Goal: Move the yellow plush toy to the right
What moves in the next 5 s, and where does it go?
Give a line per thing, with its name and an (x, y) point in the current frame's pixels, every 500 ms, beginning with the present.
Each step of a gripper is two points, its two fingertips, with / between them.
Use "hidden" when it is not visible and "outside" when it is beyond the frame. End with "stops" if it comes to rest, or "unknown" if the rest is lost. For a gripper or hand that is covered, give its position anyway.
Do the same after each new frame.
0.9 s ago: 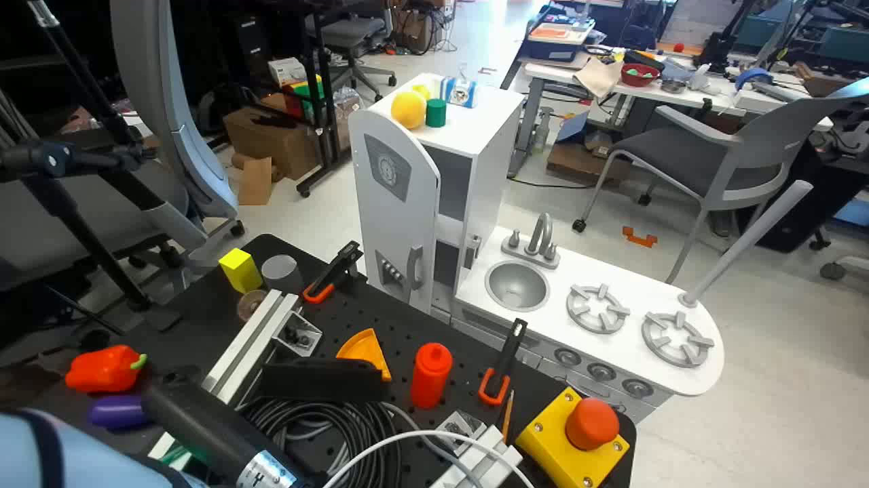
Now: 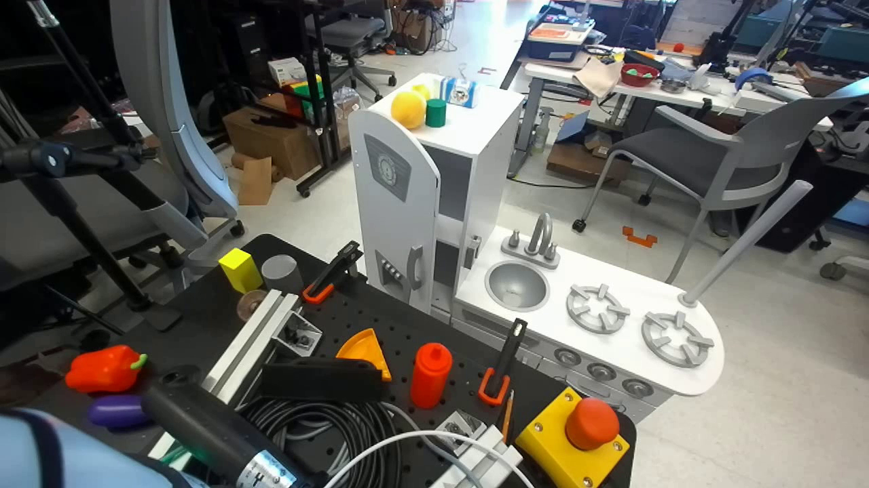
round yellow plush toy: (409, 110) (409, 110) (409, 110) (409, 110) (409, 110) (407, 108) (406, 105) (417, 72) (471, 63) (489, 96) (491, 111)
gripper: (338, 5)/outside (410, 30)/outside (431, 65)/(402, 33) (421, 83)/(399, 54) (420, 104)/(401, 76) (418, 117)/(401, 92) (413, 113)/(406, 102) (420, 82)/(416, 76) (475, 67)/(472, 60) (500, 111)/(498, 105) (491, 118)/(489, 111)

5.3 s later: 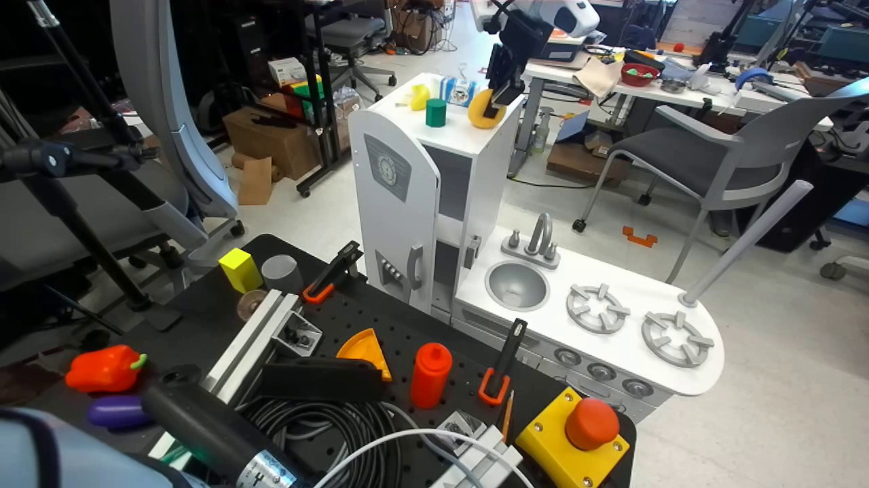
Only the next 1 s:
gripper: (488, 116)/(486, 109) (488, 119)/(484, 103) (498, 77)/(484, 50)

